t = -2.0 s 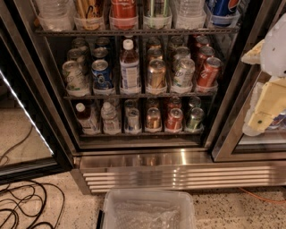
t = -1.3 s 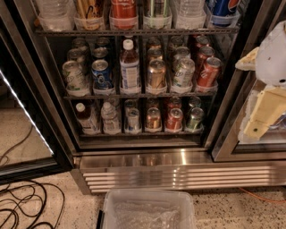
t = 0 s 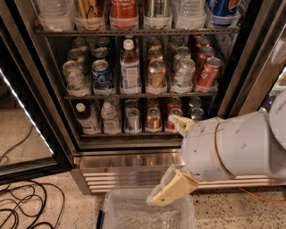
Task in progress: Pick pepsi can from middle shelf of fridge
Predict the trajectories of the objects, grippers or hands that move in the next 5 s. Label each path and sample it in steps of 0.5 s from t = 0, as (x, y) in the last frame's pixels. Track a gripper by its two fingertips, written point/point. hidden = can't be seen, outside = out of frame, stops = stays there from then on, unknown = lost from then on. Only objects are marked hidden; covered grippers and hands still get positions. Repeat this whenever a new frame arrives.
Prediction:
robot gripper: (169, 117)/(150, 203) (148, 121)/(125, 208) (133, 115)/(107, 204) (128, 111)/(95, 201) (136, 115)/(89, 199) (138, 108)/(90, 187) (139, 100)/(92, 176) (134, 87)/(97, 161) (116, 88)/(84, 164) (115, 89)/(75, 156) (109, 89)/(66, 152)

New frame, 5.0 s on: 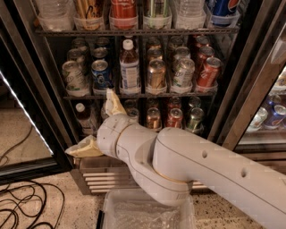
robot gripper: (109, 89)/(66, 152) (98, 94)/(53, 154) (101, 94)/(56, 149) (102, 91)/(58, 145) (105, 84)/(60, 133) (103, 81)/(61, 122) (99, 82)/(65, 108) (100, 83)/(64, 103) (101, 82)/(63, 98) (103, 82)/(66, 93) (108, 84)/(72, 92)

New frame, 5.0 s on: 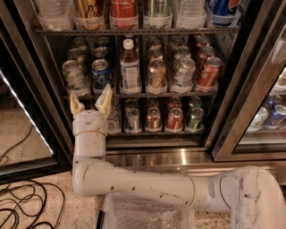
blue pepsi can: (102, 75) (102, 75) (102, 75) (102, 75) (102, 75) (102, 75) (102, 75) (102, 75) (102, 76) (102, 77) (96, 72)
robot gripper: (108, 84)/(72, 92) (111, 82)/(75, 90) (114, 77)/(78, 87) (116, 75)/(82, 81) (117, 74)/(84, 79) (116, 73)/(86, 78) (116, 71)/(87, 76) (113, 69)/(89, 75) (113, 70)/(89, 77) (112, 70)/(89, 78) (107, 64)/(82, 75)

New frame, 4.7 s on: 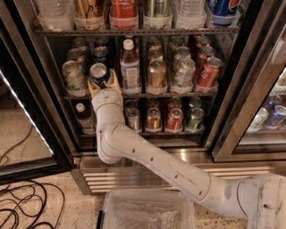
blue pepsi can: (101, 77) (93, 69) (101, 67) (117, 67) (127, 72) (126, 79) (109, 81) (84, 78) (82, 78) (94, 71) (112, 59)
blue pepsi can: (103, 61) (104, 59) (104, 64) (103, 72) (102, 75) (102, 75) (102, 75) hidden hidden hidden (102, 75)
robot gripper: (112, 70)/(89, 78) (104, 60)/(78, 73) (111, 56)/(86, 73) (126, 53)/(103, 75) (135, 57)/(114, 82) (133, 62)/(114, 88) (116, 63)/(94, 89) (92, 58)/(67, 87) (91, 59)/(64, 86) (103, 53)/(77, 79) (120, 41)/(96, 65)

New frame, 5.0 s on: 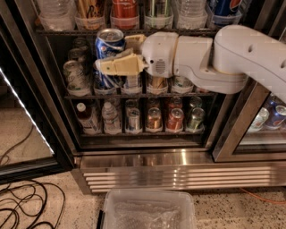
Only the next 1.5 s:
robot gripper: (120, 41)/(96, 65) (122, 33)/(98, 65) (124, 29)/(101, 77) (125, 27)/(103, 88)

